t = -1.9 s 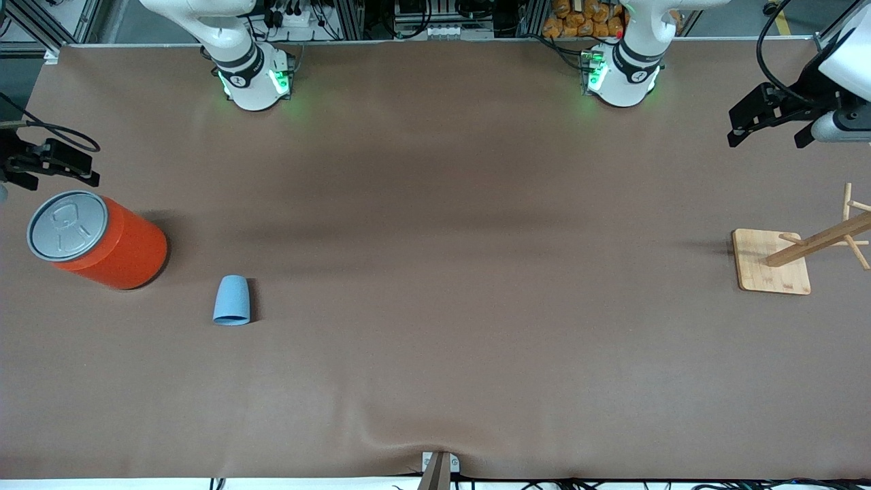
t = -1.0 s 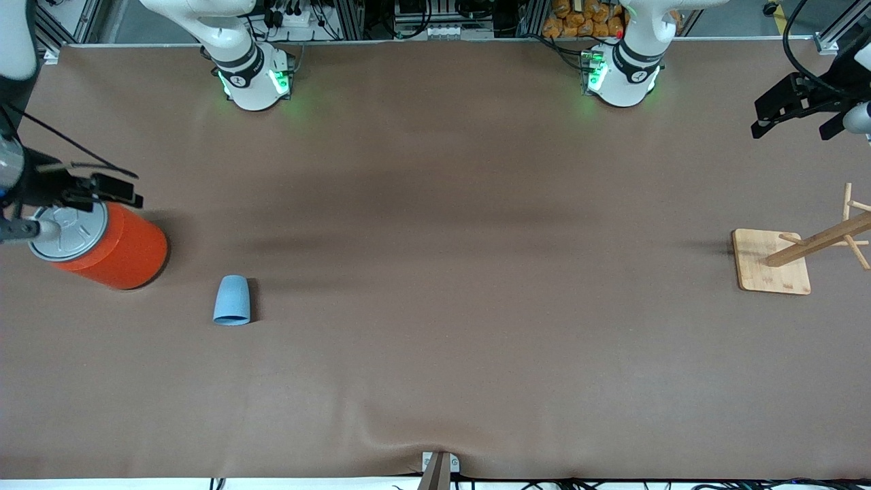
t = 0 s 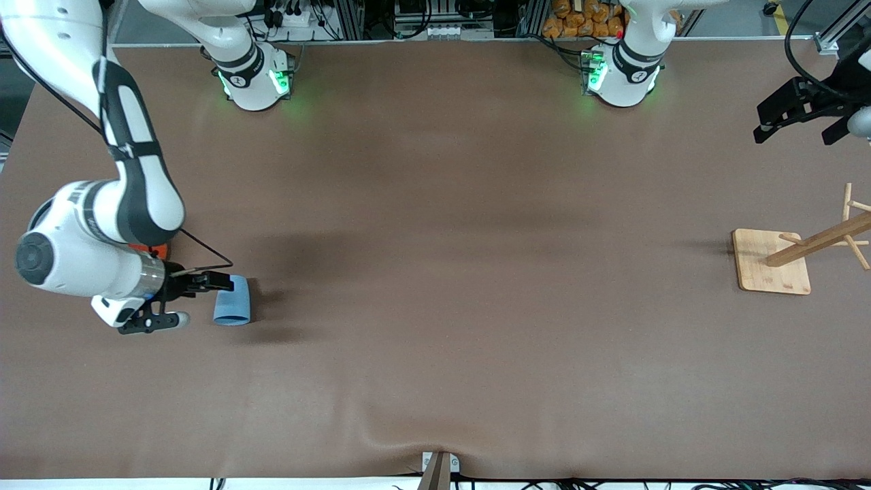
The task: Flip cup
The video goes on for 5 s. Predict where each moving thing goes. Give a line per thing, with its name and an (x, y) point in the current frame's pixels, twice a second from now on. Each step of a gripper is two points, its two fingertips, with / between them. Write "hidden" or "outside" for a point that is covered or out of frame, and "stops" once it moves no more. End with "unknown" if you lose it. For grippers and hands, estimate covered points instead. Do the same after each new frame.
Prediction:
light blue cup: (233, 301) (233, 301) (237, 300) (244, 299) (273, 299) hidden (410, 226) stops
robot's left gripper: (758, 139)/(822, 139) (758, 142)/(821, 143) (764, 133)/(829, 136) (791, 132)/(857, 135) (798, 130)/(864, 133) (795, 129)/(861, 132) (786, 128)/(852, 132) (785, 129)/(850, 133) (778, 132)/(842, 137) (769, 147)/(830, 152) (757, 153)/(817, 159)
robot's right gripper: (194, 293)/(230, 287) (209, 300)/(244, 292) (219, 304)/(253, 296) (231, 305)/(257, 296) (252, 308)/(274, 288) (342, 293)/(352, 264) (407, 248)/(407, 220) (409, 244)/(409, 217) (400, 246)/(403, 212) (377, 234)/(396, 202) (327, 261)/(358, 238)

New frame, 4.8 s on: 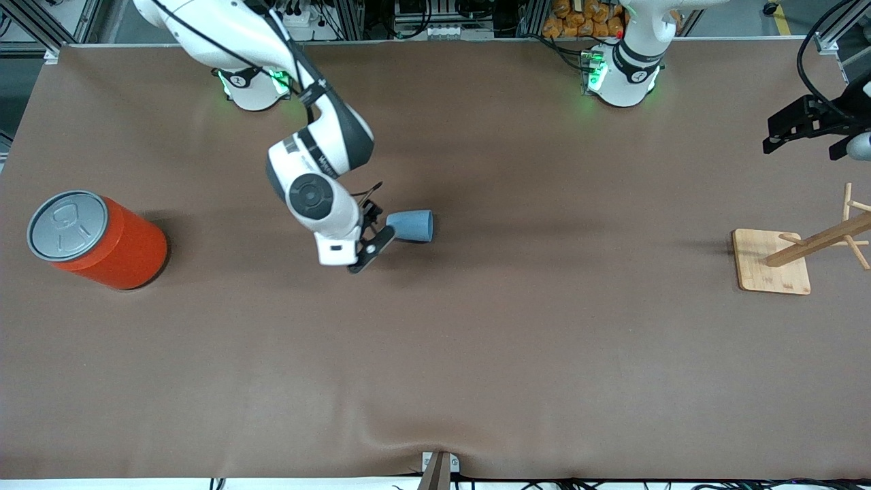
light blue cup: (410, 226) (410, 226) (410, 226) (410, 226) (410, 226) (410, 226) (410, 226) (410, 226) (410, 226) (416, 232) (437, 248)
robot's left gripper: (767, 149)/(828, 155) (740, 161)/(796, 169) (667, 186)/(710, 199) (584, 211)/(615, 223) (484, 207)/(510, 213) (443, 211)/(463, 215) (430, 218)/(446, 220) (420, 220)/(434, 221) (410, 225)/(419, 225) (411, 232)/(412, 232) (433, 253)/(434, 253)
robot's right gripper: (345, 250)/(372, 223) (294, 279)/(330, 261) (255, 286)/(296, 280) (210, 279)/(253, 279) (137, 268)/(184, 265) (81, 215)/(131, 210) (50, 175)/(99, 171) (33, 164)/(86, 160) (64, 157)/(116, 154) (48, 148)/(100, 147) (47, 147)/(100, 147)

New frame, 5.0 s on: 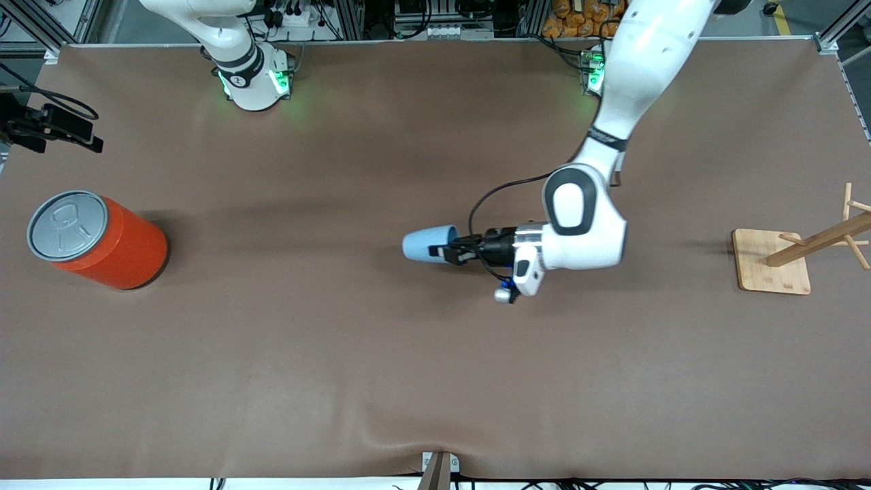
light blue cup: (430, 245) (518, 275) hidden hidden hidden hidden (653, 305) stops
robot's left gripper: (428, 251)/(429, 250) (520, 288)/(521, 287) (552, 294)/(554, 293) (582, 297)/(584, 296) (620, 306)/(622, 305) (632, 310)/(636, 309) (628, 325)/(659, 313) (670, 291)/(724, 284) (713, 252)/(774, 251) (737, 202)/(801, 205) (722, 148)/(781, 151)
robot's right gripper: (47, 147)/(100, 147) (48, 150)/(101, 151) (32, 152)/(87, 151) (19, 162)/(76, 163) stops

